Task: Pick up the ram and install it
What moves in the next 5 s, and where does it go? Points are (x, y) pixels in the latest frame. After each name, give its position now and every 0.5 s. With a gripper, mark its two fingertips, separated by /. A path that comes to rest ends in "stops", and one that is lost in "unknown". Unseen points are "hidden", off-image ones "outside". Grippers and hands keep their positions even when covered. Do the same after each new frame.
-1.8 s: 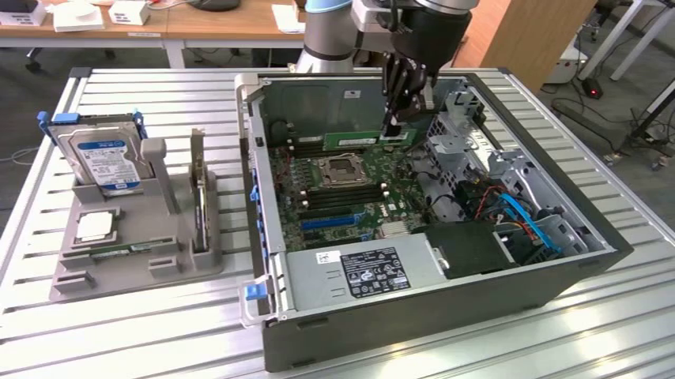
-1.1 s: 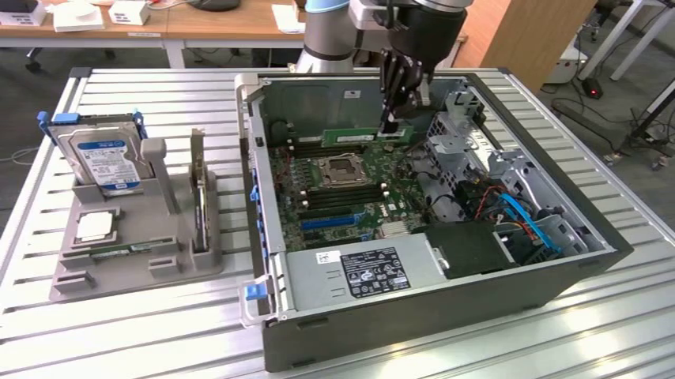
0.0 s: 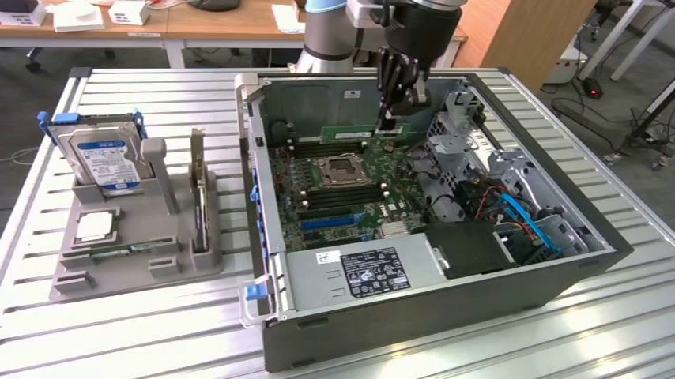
green RAM stick: (365, 134) (364, 137) (364, 139) (364, 140) (364, 141) (363, 143) (363, 145) (362, 147) (361, 150) stops
gripper: (383, 126)/(383, 126) (382, 130)/(382, 130) (381, 133)/(381, 133) (381, 134)/(381, 134) (381, 134)/(381, 134) (381, 134)/(381, 134) (380, 136)/(380, 137) (379, 139)/(380, 140) (378, 143)/(379, 143) (378, 146)/(378, 146) (377, 149)/(377, 149)

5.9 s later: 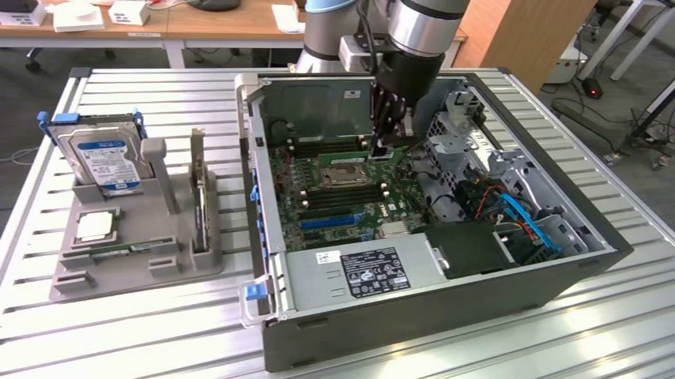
green RAM stick: (360, 159) (359, 161) (359, 163) (358, 166) (358, 168) (357, 169) stops
gripper: (376, 152)/(376, 152) (375, 154)/(375, 155) (374, 157)/(374, 157) (374, 160)/(374, 160) (373, 162)/(373, 162) stops

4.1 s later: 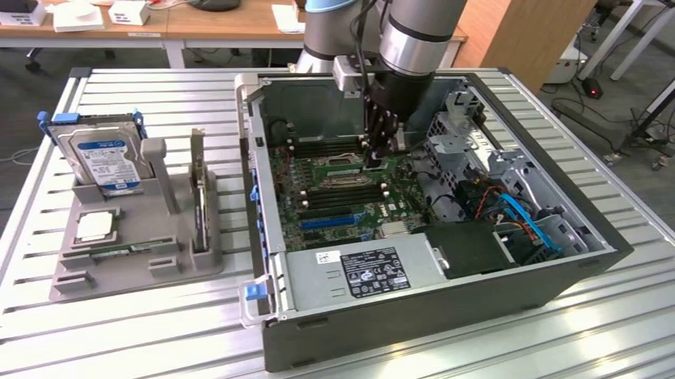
green RAM stick: (355, 171) (355, 172) (355, 173) (354, 175) (354, 176) (354, 177) (353, 178) (353, 180) stops
gripper: (370, 164)/(371, 164) (370, 164)/(371, 164) (370, 166)/(370, 166) (369, 168)/(369, 168) (369, 169)/(369, 169) (369, 170)/(369, 170) (370, 171)/(370, 171) (369, 172)/(369, 173) (369, 174)/(369, 175) stops

